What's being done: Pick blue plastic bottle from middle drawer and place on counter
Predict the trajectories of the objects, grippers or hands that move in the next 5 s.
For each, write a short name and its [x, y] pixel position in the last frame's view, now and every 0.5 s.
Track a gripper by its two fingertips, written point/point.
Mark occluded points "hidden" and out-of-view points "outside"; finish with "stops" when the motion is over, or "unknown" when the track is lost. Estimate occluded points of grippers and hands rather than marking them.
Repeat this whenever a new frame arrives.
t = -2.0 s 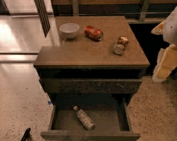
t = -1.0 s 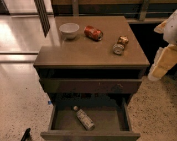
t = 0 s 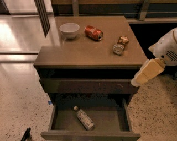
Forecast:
robot gripper with yellow fingers: [134, 83]/[149, 49] [114, 78]/[142, 58] [105, 68]/[139, 58] [101, 75]/[135, 64] [91, 85]/[124, 76] [85, 90]/[117, 82] [84, 93]/[114, 87] [80, 98]/[110, 91] [74, 106]/[103, 98] [70, 110]/[98, 103] [69, 110]/[98, 105]

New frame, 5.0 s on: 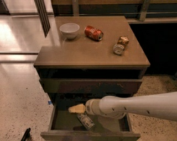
clear plastic bottle with blue-white label: [84, 119] [84, 119] [84, 119] [84, 119] [84, 119] [84, 119] [84, 119] [82, 118] [75, 118] [77, 117] [79, 116]
robot gripper with yellow fingers: [69, 110]/[98, 105] [65, 114]/[93, 109] [63, 116]/[91, 111] [66, 116]/[93, 110] [68, 117]/[95, 110] [69, 118]/[95, 110] [67, 120]/[93, 112] [65, 122]/[90, 113] [64, 121]/[87, 115] [69, 119]/[85, 115] [72, 117]/[84, 115]

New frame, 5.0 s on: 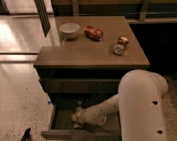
clear plastic bottle with blue-white label: [79, 116] [79, 116] [80, 116] [82, 114] [83, 112] [83, 109] [84, 104] [84, 104] [82, 100] [92, 86] [97, 75]
robot gripper with yellow fingers: [72, 117]/[84, 115] [73, 117]/[84, 115] [74, 116]/[85, 113] [75, 115]/[86, 110] [75, 114]/[87, 105] [76, 112]/[87, 100] [76, 107]/[88, 93] [76, 107]/[88, 93] [73, 104]/[85, 89] [82, 90]/[96, 74] [87, 80]/[102, 63]

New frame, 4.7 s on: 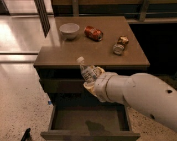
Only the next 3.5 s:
clear plastic bottle with blue-white label: [94, 81] [98, 72] [98, 63] [97, 51] [93, 40] [86, 32] [80, 29] [78, 28]
robot gripper with yellow fingers: [84, 85]/[99, 68] [88, 78]/[103, 60] [88, 68]/[104, 51] [88, 56]/[103, 40] [84, 45]/[99, 29] [78, 37]/[92, 22] [73, 35]/[86, 19] [71, 34]/[84, 18]

